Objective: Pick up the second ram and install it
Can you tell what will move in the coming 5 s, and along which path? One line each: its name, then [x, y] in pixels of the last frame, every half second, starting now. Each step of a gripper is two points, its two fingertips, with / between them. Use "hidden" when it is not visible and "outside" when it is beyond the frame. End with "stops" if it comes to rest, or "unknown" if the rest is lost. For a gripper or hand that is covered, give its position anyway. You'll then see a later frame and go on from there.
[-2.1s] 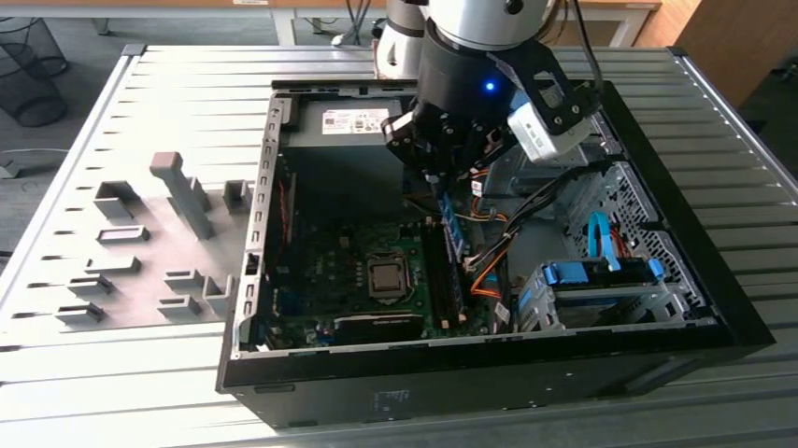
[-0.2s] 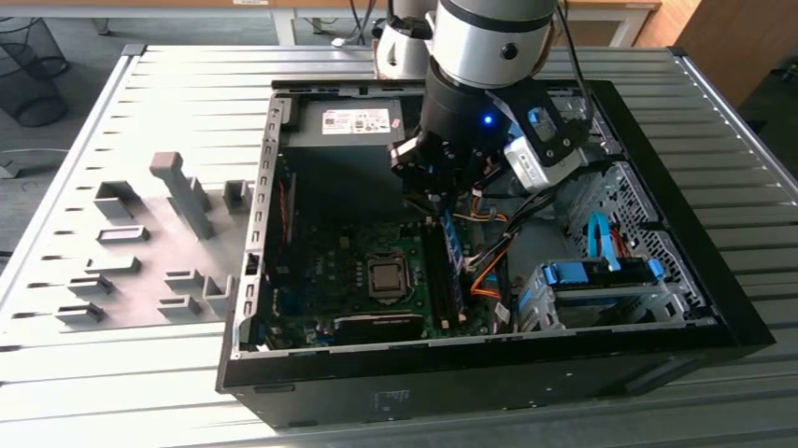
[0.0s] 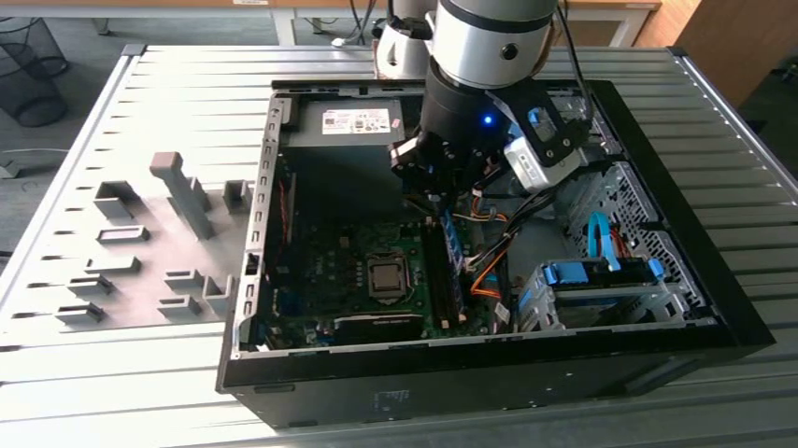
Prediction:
blue RAM stick: [450, 230] [450, 230] [451, 231] [451, 233] [451, 235] [451, 237] [451, 239] [450, 244] [449, 249] [448, 254] [446, 259]
gripper: [443, 213]/[440, 214] [443, 214]/[440, 214] [445, 215]/[441, 215] [445, 215]/[442, 216] [445, 216]/[442, 216] [446, 216]/[442, 216] [446, 219]/[442, 219] [445, 224]/[441, 224] [444, 230]/[441, 230] [443, 234]/[440, 234] [442, 238]/[439, 238]

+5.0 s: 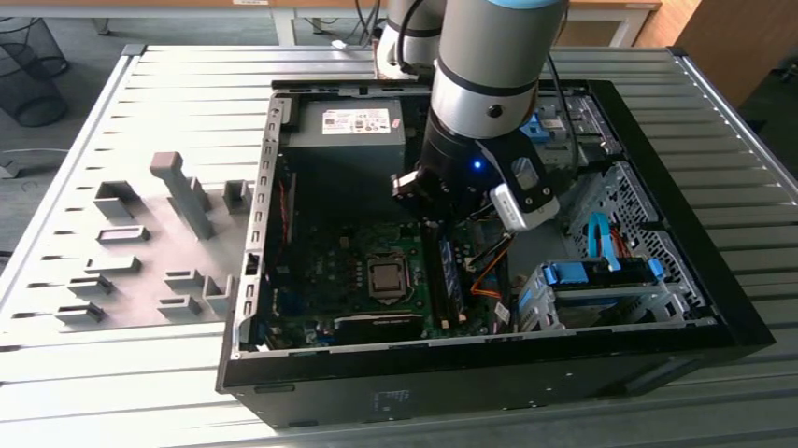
gripper: [442, 238]/[439, 238] [442, 239]/[439, 239] [442, 239]/[439, 239] [442, 240]/[438, 240] [442, 245]/[438, 245] [441, 248]/[438, 248] [440, 251]/[437, 251] [439, 254]/[436, 254] stops

